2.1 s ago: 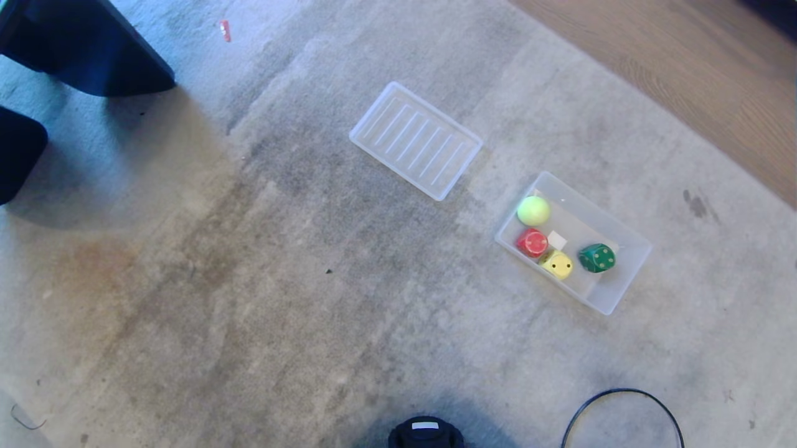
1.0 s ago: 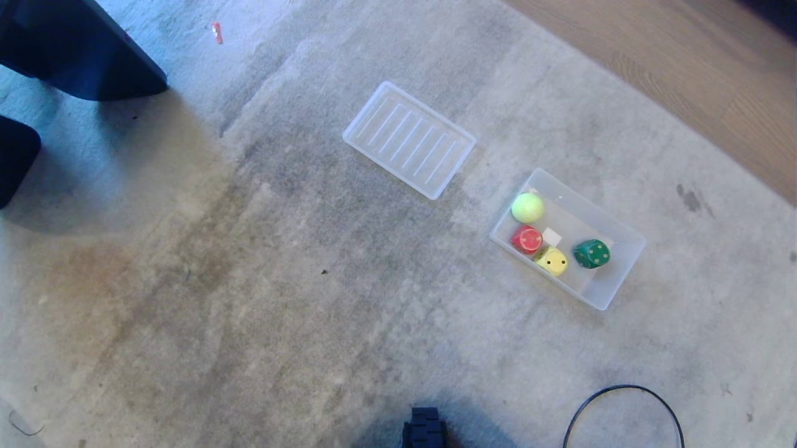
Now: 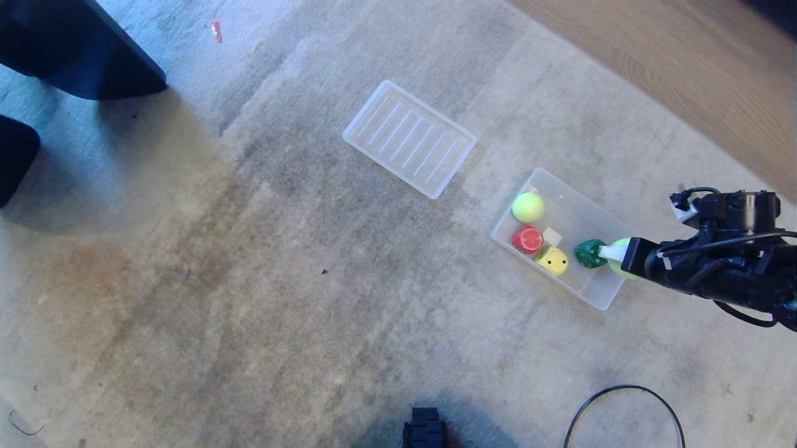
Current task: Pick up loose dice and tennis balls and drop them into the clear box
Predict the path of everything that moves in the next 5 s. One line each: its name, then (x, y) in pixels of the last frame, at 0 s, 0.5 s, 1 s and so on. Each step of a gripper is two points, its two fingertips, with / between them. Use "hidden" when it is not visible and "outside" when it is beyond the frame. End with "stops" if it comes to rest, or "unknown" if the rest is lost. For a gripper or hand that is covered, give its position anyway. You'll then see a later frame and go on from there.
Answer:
yellow-green tennis ball: (628, 258) (606, 254) (601, 263) (598, 264) (585, 281) stops
robot's right gripper: (603, 257)/(632, 267) (583, 254)/(608, 263) (582, 261)/(607, 270) (578, 262)/(607, 273) (578, 258)/(617, 272) (643, 252)/(650, 255) (796, 320)/outside outside outside outside outside

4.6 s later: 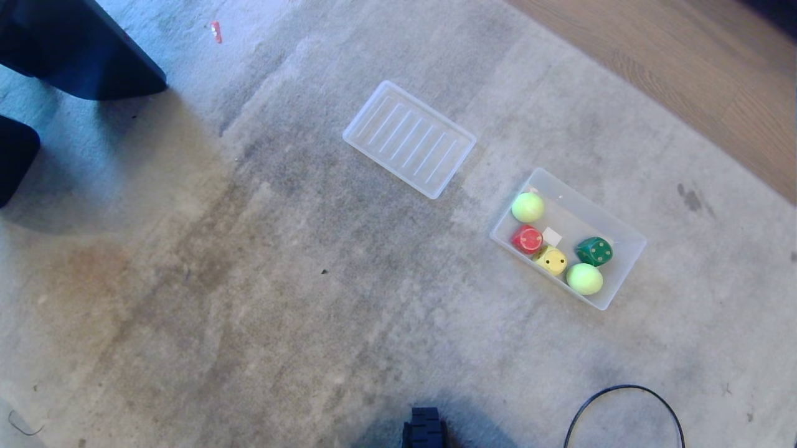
yellow-green tennis ball: (585, 279) (585, 279) (583, 280) (575, 288) (566, 302) (559, 316) (553, 331) (549, 347) (546, 363) (544, 380) (542, 397)
beige die with black dots: hidden hidden hidden hidden hidden hidden hidden (50, 197) (66, 208) (91, 225) (115, 243)

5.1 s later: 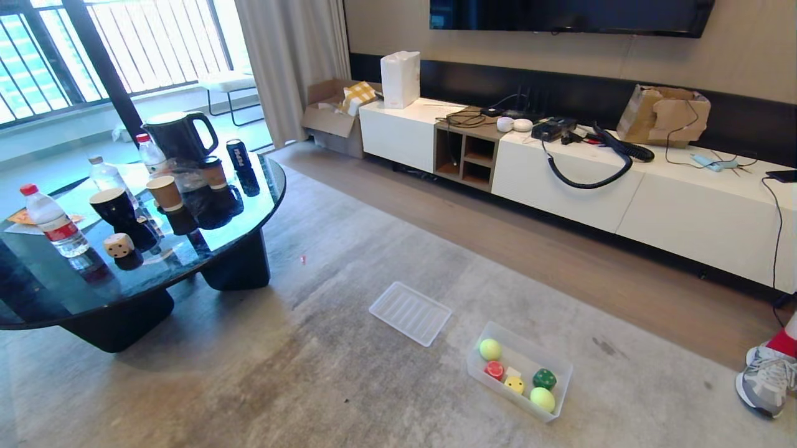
yellow-green tennis ball: (542, 399) (543, 405) (555, 411) hidden hidden hidden hidden hidden hidden hidden hidden
beige die with black dots: (118, 245) (125, 249) (163, 235) (275, 203) (369, 189) (437, 184) (455, 184) (455, 187) (459, 198) (464, 213) (472, 231)

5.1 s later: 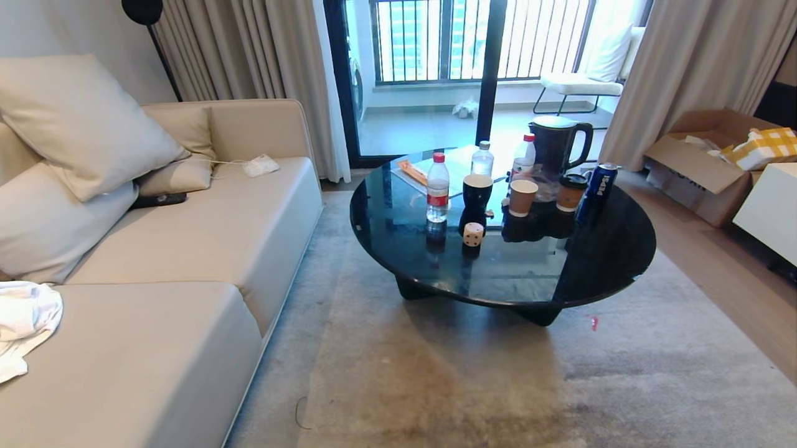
beige die with black dots: (473, 234) (482, 259) (492, 286) (501, 312) (508, 326) (512, 322) (516, 319) (525, 314) (536, 310) (543, 309) (543, 309)

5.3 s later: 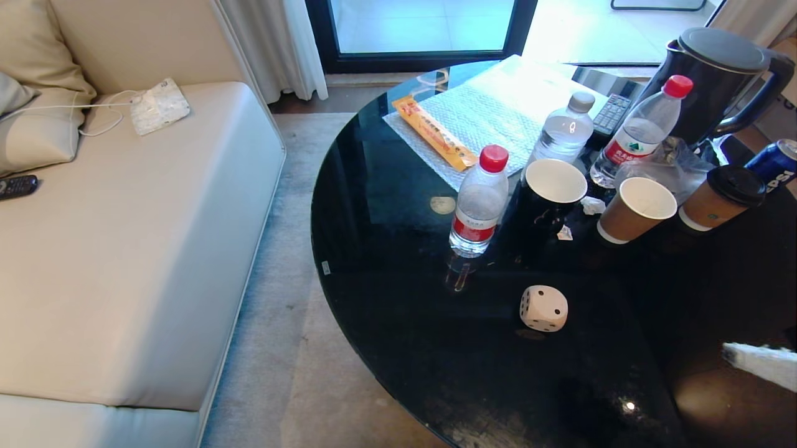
beige die with black dots: (543, 309) (543, 309) (543, 309) (543, 309) (543, 309) (543, 309) (543, 309) (542, 305) (584, 290) (679, 331) (780, 436)
robot's right gripper: (728, 354)/(729, 354) (578, 312)/(585, 309) (540, 313)/(565, 296) (536, 306)/(567, 281) (547, 338)/(567, 298) (542, 347)/(556, 300) (536, 345)/(547, 296) (538, 331)/(545, 308) (567, 305)/(582, 292) (660, 339)/(686, 331) outside

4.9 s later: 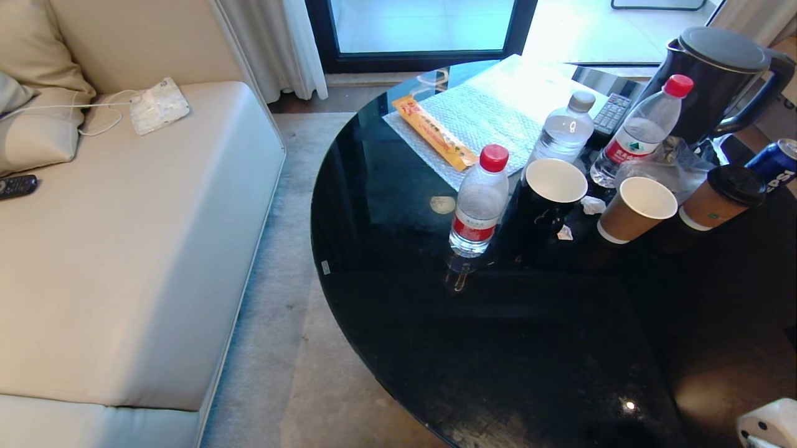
robot's right gripper: (756, 446)/(789, 437) outside outside outside stops

